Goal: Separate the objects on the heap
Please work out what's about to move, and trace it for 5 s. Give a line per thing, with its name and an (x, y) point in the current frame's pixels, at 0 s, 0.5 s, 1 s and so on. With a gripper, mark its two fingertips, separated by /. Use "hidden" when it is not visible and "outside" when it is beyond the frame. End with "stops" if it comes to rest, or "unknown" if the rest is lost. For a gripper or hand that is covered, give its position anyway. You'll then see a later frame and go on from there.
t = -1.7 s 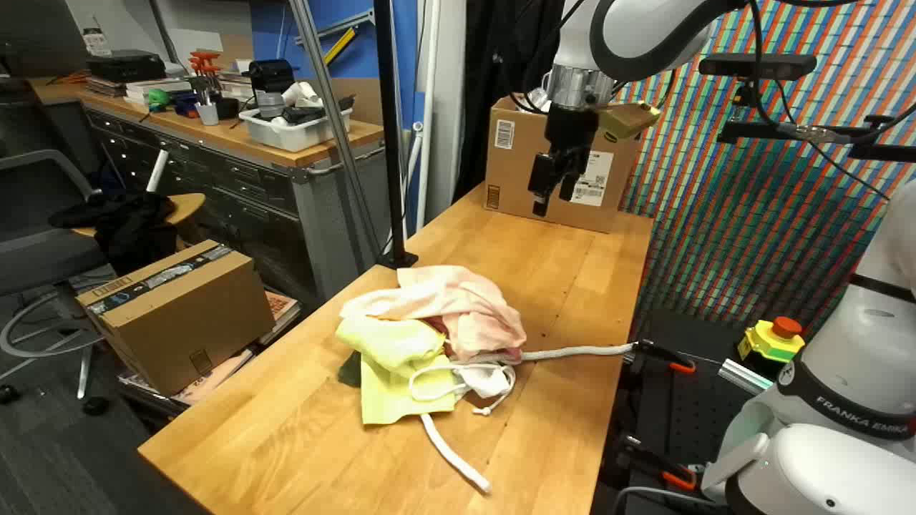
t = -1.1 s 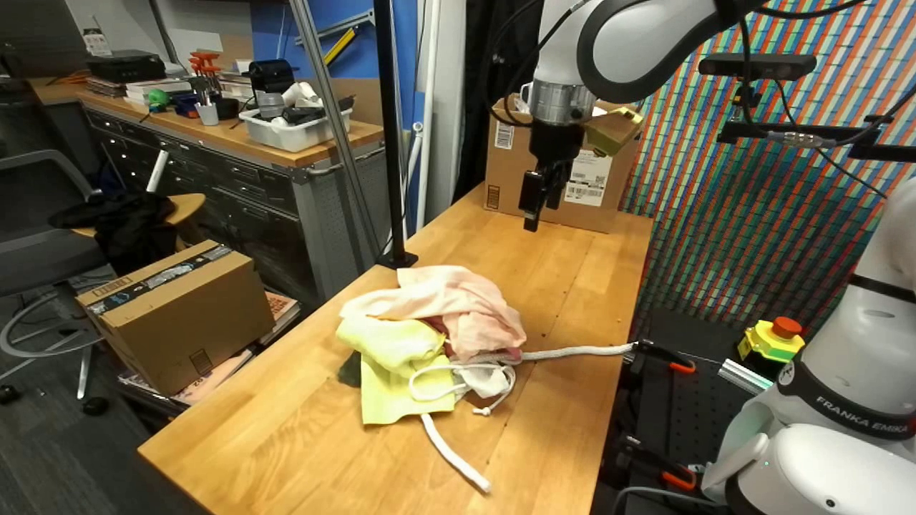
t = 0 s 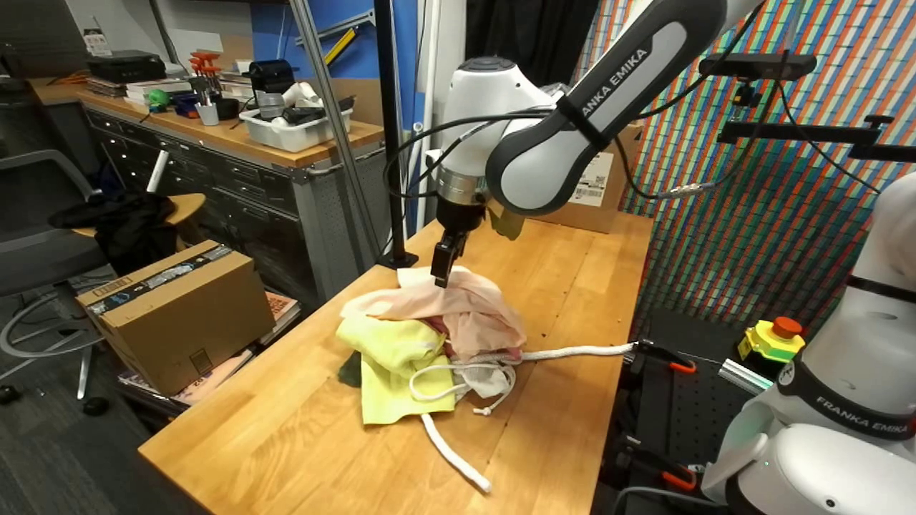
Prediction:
peach cloth: (442, 306) (444, 305) (445, 304) (447, 301) (453, 267) (460, 234) (468, 201) (490, 176) (495, 202) (491, 236) (491, 236)
gripper: (457, 254)/(442, 284) (448, 270)/(434, 299) (449, 282)/(438, 303) (452, 289)/(450, 293) (449, 267)/(448, 269) (454, 199)/(453, 201) (476, 144)/(474, 145) (499, 119)/(497, 120) (509, 115)/(498, 118) (505, 143)/(475, 156) (499, 206)/(470, 228)

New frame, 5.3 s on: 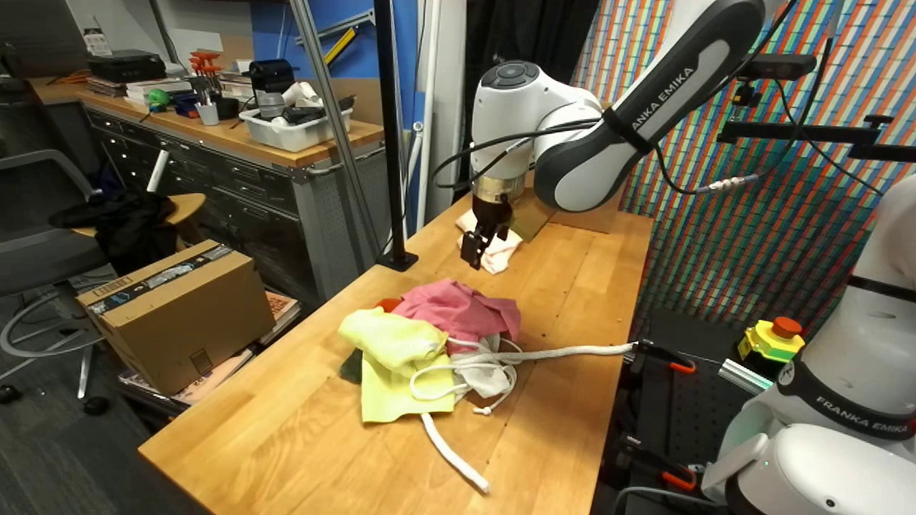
pink cloth: (458, 312) (458, 312) (458, 312) (457, 311) (459, 303) (457, 261) (465, 206) (458, 156) (450, 116) (461, 137) (520, 183)
white towel: (478, 363) (478, 363) (478, 363) (478, 360) (482, 352) (476, 313) (468, 272) (463, 234) (451, 206) (456, 228) (494, 265)
yellow cloth: (401, 365) (401, 365) (401, 365) (401, 365) (405, 362) (411, 359) (421, 359) stops
thin white cord: (469, 376) (469, 376) (469, 376) (471, 374) (475, 368) (472, 337) (481, 329) stops
thick white rope: (497, 395) (497, 395) (497, 395) (497, 395) (499, 392) (507, 379) (520, 363) stops
gripper: (500, 238)/(476, 265) (491, 278)/(480, 310) (481, 297)/(479, 329) (474, 303)/(472, 322) (475, 300)/(475, 302) (474, 249)/(473, 251) (487, 197)/(486, 198) (485, 148)/(483, 150) (477, 106)/(475, 107) (487, 128)/(485, 129) (538, 174)/(537, 175)

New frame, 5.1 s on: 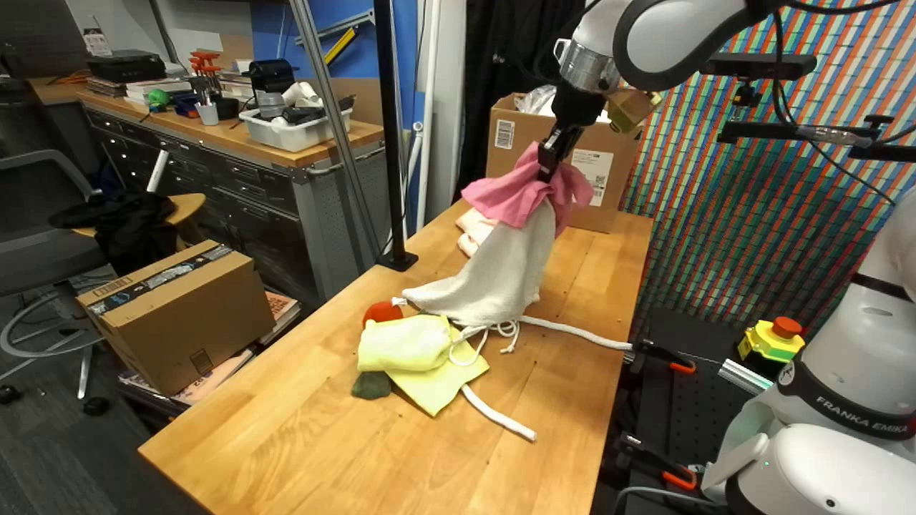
pink cloth: (528, 189) (565, 227) (589, 239) (598, 239) stops
white towel: (499, 270) (515, 281) (530, 281) (538, 279) stops
gripper: (545, 179)/(544, 180) (582, 212)/(579, 214) (606, 221)/(603, 222) (620, 215)/(618, 216) (622, 212)/(609, 217) (610, 211)/(579, 226) (578, 225)/(547, 247) (551, 245)/(527, 267) (539, 284)/(519, 301) (541, 261)/(521, 273) (543, 269)/(524, 281)

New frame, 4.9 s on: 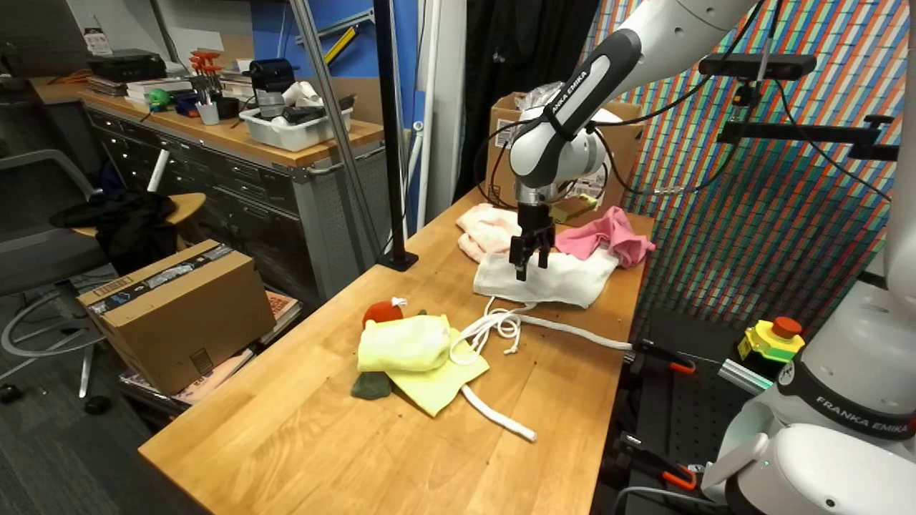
white towel: (544, 278) (544, 277) (544, 276) (544, 275) (538, 277) (510, 266) (486, 256) (466, 260) (442, 278) (407, 305) (349, 337)
gripper: (543, 267)/(524, 279) (544, 278)/(525, 291) (540, 279)/(522, 292) (533, 281)/(522, 289) (518, 279)/(516, 281) (493, 250)/(491, 252) (475, 214)/(474, 216) (477, 208)/(476, 211) (443, 226)/(443, 230) (397, 252)/(396, 257) (337, 274)/(335, 280)

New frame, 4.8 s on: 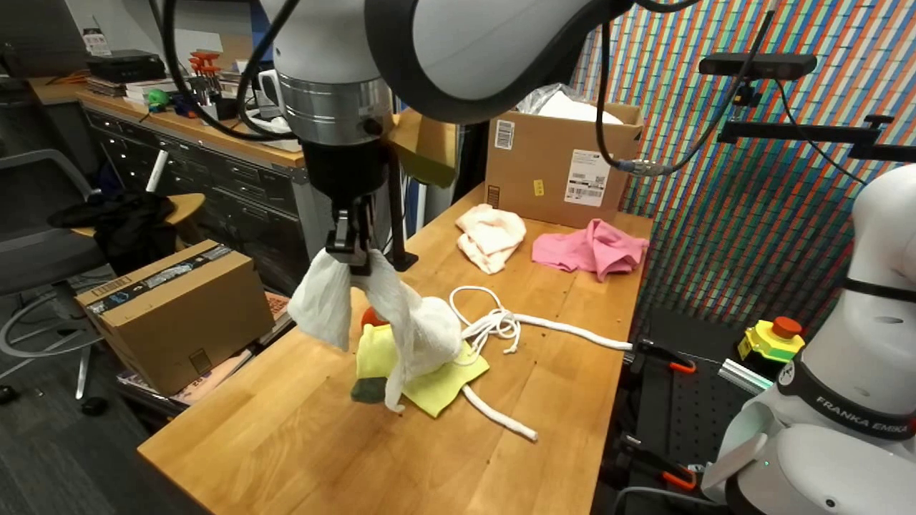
white towel: (382, 322) (298, 359) (231, 380) (190, 374) (196, 393) (236, 425) stops
yellow cloth: (421, 363) (419, 368) (417, 374) (415, 384) stops
gripper: (363, 265)/(361, 270) (286, 287)/(282, 294) (191, 296)/(183, 303) (146, 297)/(136, 303) (194, 323)/(188, 329) (231, 311)/(205, 342) (268, 269)/(223, 320) (356, 254)/(325, 294) (430, 271)/(412, 309) (461, 298)/(460, 339) (453, 310)/(457, 351)

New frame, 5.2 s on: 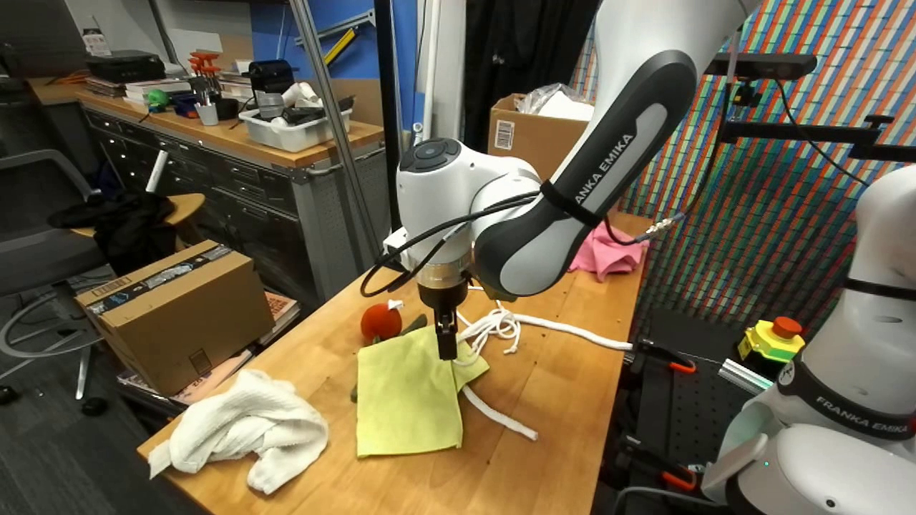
yellow cloth: (414, 389) (414, 389) (414, 389) (414, 389) (416, 389) (422, 388) (420, 400) (447, 435) (470, 471) (484, 503) (483, 510)
gripper: (446, 315)/(450, 356) (434, 329)/(437, 371) (434, 341)/(435, 384) (431, 353)/(431, 380) (432, 360)/(432, 368) (438, 350)/(439, 356) (435, 348)/(436, 355) (454, 386)/(456, 393) (494, 435)/(498, 443) (498, 484)/(501, 493) (493, 504)/outside

